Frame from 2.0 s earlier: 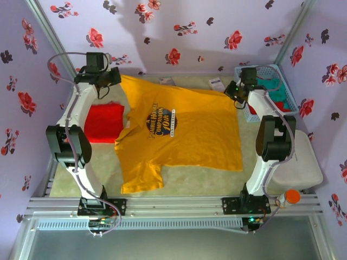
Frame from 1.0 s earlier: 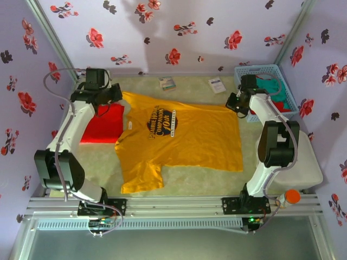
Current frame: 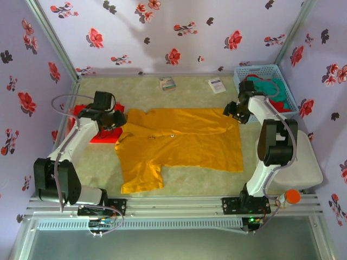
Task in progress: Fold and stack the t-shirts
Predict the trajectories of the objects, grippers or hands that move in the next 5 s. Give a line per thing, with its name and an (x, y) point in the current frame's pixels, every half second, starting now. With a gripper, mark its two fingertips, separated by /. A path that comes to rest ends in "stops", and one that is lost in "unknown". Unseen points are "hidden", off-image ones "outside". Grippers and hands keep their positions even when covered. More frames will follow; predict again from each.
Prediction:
yellow printed t-shirt: (176, 144) (176, 144) (176, 144) (180, 143) (184, 142) stops
robot's left gripper: (119, 122)/(123, 121) (116, 128)/(124, 124) (128, 156)/(135, 152) (136, 168)/(143, 164) (138, 158)/(145, 155) (125, 144)/(132, 141) (121, 140)/(128, 136) (124, 137)/(130, 135) (128, 135)/(128, 135) (127, 126)/(127, 126) (127, 127)/(127, 127)
robot's right gripper: (227, 115)/(237, 120) (226, 131)/(236, 138) (221, 144)/(231, 151) (230, 140)/(239, 147) (229, 137)/(239, 145) (229, 131)/(238, 139) (228, 131)/(238, 139) (229, 131)/(238, 138) (232, 126)/(239, 132) (235, 125)/(238, 127) (233, 121)/(236, 125)

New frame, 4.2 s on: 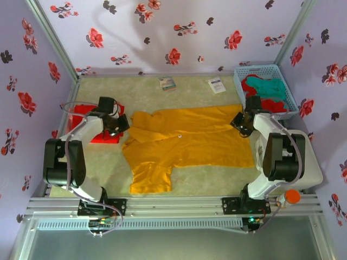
yellow printed t-shirt: (184, 142) (184, 142) (184, 142) (182, 138) (178, 131) (178, 128) (181, 134) (182, 138) stops
robot's left gripper: (127, 128)/(127, 128) (127, 127)/(127, 127) (127, 127)/(127, 127) (126, 124)/(126, 124) (113, 79)/(113, 79) (115, 63)/(115, 63) (120, 83)/(120, 83) (120, 98)/(120, 98) (122, 116)/(122, 116) (122, 121)/(122, 121) (118, 126)/(123, 123)
robot's right gripper: (234, 125)/(238, 129) (234, 123)/(238, 126) (232, 121)/(236, 124) (234, 121)/(234, 121) (235, 99)/(235, 99) (236, 88)/(236, 88) (235, 94)/(235, 94) (236, 105)/(236, 105) (240, 112)/(240, 112) (238, 117)/(239, 117) (232, 115)/(239, 118)

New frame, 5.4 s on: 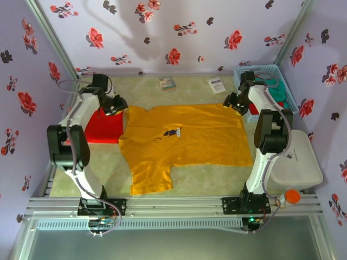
robot's left gripper: (122, 111)/(126, 108) (127, 106)/(132, 104) (128, 108)/(132, 106) (129, 105)/(129, 105) (121, 101)/(121, 101) (117, 100)/(122, 96) (116, 129)/(122, 125) (124, 175)/(132, 171) (127, 192)/(135, 188) (133, 188)/(139, 185) (136, 187)/(138, 185)
robot's right gripper: (226, 107)/(235, 112) (221, 100)/(230, 107) (219, 103)/(228, 110) (220, 105)/(230, 112) (221, 105)/(230, 112) (221, 101)/(231, 108) (226, 116)/(240, 126) (231, 136)/(246, 147) (235, 143)/(249, 152) (239, 147)/(252, 156) (240, 156)/(247, 162)

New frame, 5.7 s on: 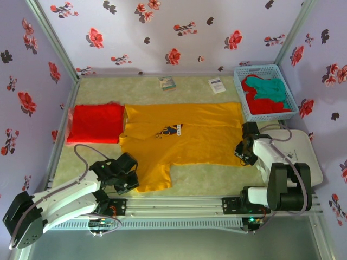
yellow printed t-shirt: (182, 140) (182, 140) (182, 140) (182, 138) (183, 132) (183, 125) stops
robot's left gripper: (136, 187)/(137, 186) (136, 185)/(137, 185) (136, 183)/(136, 183) (137, 170)/(137, 170) (134, 142)/(134, 142) (131, 125)/(131, 125) (133, 119)/(133, 119) (135, 111)/(135, 111) (131, 108)/(136, 106) (130, 120)/(136, 117) (143, 136)/(149, 132)
robot's right gripper: (240, 157)/(244, 160) (238, 157)/(245, 162) (240, 159)/(242, 161) (241, 158)/(241, 158) (238, 146)/(239, 146) (236, 133)/(237, 134) (231, 128)/(240, 133) (230, 128)/(243, 135) stops

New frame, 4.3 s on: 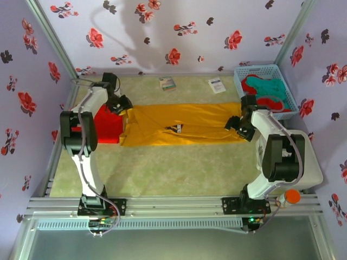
robot's left gripper: (126, 112)/(131, 109) (140, 131)/(146, 128) (145, 135)/(151, 131) (148, 134)/(148, 134) (149, 128)/(149, 128) (148, 123)/(148, 123) (152, 111)/(152, 111) (160, 102)/(160, 102) (144, 108)/(154, 107) (143, 125)/(152, 123) (146, 122)/(154, 120)
robot's right gripper: (229, 130)/(243, 137) (229, 129)/(242, 137) (229, 129)/(243, 138) (229, 129)/(242, 137) (219, 129)/(230, 139) (220, 111)/(231, 122) (225, 110)/(237, 120) (226, 114)/(238, 124) (225, 115)/(237, 124) (223, 111)/(230, 115) (220, 119)/(228, 122)

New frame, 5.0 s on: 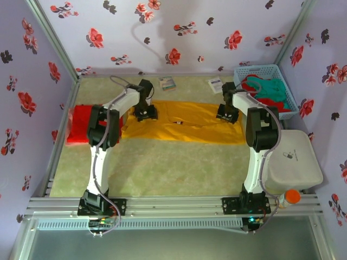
yellow printed t-shirt: (184, 122) (184, 131) (180, 136) (177, 141) (176, 143) (179, 140) (182, 136) (184, 134) stops
robot's left gripper: (146, 121)/(154, 120) (154, 119)/(162, 119) (171, 116)/(178, 117) (168, 112)/(176, 112) (140, 113)/(149, 112) (129, 140)/(138, 137) (137, 146)/(146, 144) (147, 149)/(156, 147) (152, 164)/(161, 163) (146, 180)/(156, 178) (155, 184)/(163, 181)
robot's right gripper: (220, 119)/(228, 122) (203, 142)/(211, 144) (174, 168)/(183, 169) (170, 139)/(185, 140) (170, 111)/(185, 110) (176, 120)/(189, 118) (192, 110)/(203, 112) (194, 100)/(205, 102) (188, 98)/(200, 100) (198, 103)/(216, 106) (207, 154)/(219, 156)

